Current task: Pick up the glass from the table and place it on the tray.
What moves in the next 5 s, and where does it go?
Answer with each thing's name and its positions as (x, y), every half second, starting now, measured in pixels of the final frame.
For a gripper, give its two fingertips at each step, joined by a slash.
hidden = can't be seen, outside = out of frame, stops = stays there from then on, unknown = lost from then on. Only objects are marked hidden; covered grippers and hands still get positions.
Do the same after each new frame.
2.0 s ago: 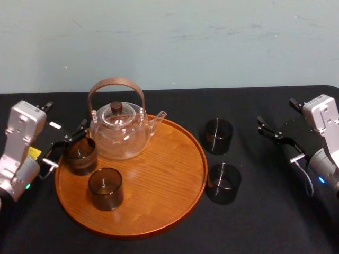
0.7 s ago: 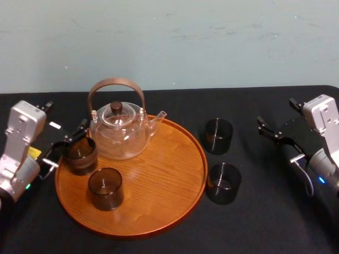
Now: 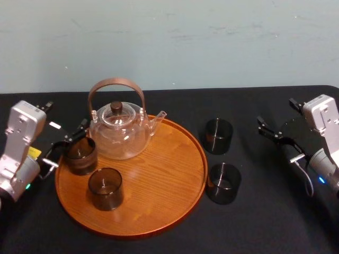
robot's right gripper: (261, 116)/(291, 101) (261, 116)/(291, 101) (268, 120)/(297, 105) (276, 146)/(302, 125) (271, 172)/(292, 146) (259, 188)/(277, 160) (248, 191)/(266, 165) (242, 193)/(260, 168) (236, 194)/(253, 171) (228, 193)/(244, 171) (220, 189)/(237, 166)

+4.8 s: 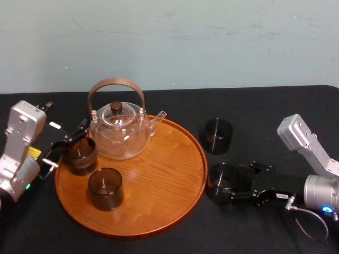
smoked glass cup: (224, 183) (224, 183) (224, 183) (225, 179) (227, 172) (230, 164) (212, 158) (188, 160) (171, 172) (165, 184) (164, 187)
robot's right gripper: (223, 191)/(240, 168) (216, 189)/(232, 167) (214, 189)/(230, 167) (215, 188)/(229, 167) (216, 187)/(230, 167) (223, 173)/(236, 151) (210, 158)/(222, 134) (179, 166)/(189, 140) (160, 180)/(169, 154) (157, 191)/(166, 166) (156, 195)/(166, 170)

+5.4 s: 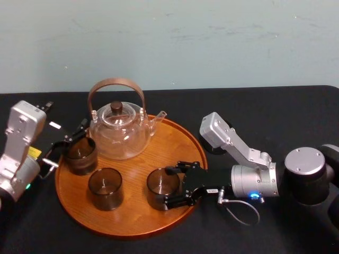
robot's right gripper: (155, 196)/(165, 171) (156, 197)/(167, 170) (156, 197)/(166, 170) (173, 199)/(183, 171) (202, 194)/(211, 166) (222, 164)/(238, 142) (237, 152)/(258, 137) (230, 149)/(250, 134) (219, 145)/(239, 131) (214, 141)/(234, 128) (209, 138)/(229, 126)

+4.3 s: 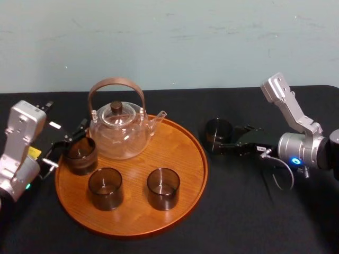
smoked glass cup: (218, 137) (218, 136) (218, 136) (219, 134) (220, 129) (221, 124) (220, 111) (193, 120) (176, 130) (174, 139) (174, 144)
robot's right gripper: (215, 143)/(235, 130) (211, 139)/(231, 126) (206, 138)/(226, 125) (206, 138)/(226, 125) (207, 137)/(225, 125) (210, 130)/(228, 118) (209, 113)/(227, 99) (183, 124)/(198, 107) (165, 135)/(180, 117) (163, 144)/(177, 127) (164, 149)/(178, 132)

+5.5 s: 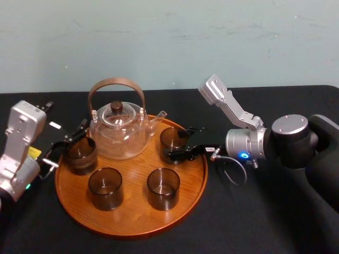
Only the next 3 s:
robot's right gripper: (164, 150)/(178, 134) (163, 151)/(179, 133) (166, 151)/(181, 133) (183, 152)/(198, 132) (207, 138)/(223, 117) (229, 115)/(252, 101) (241, 119)/(266, 108)

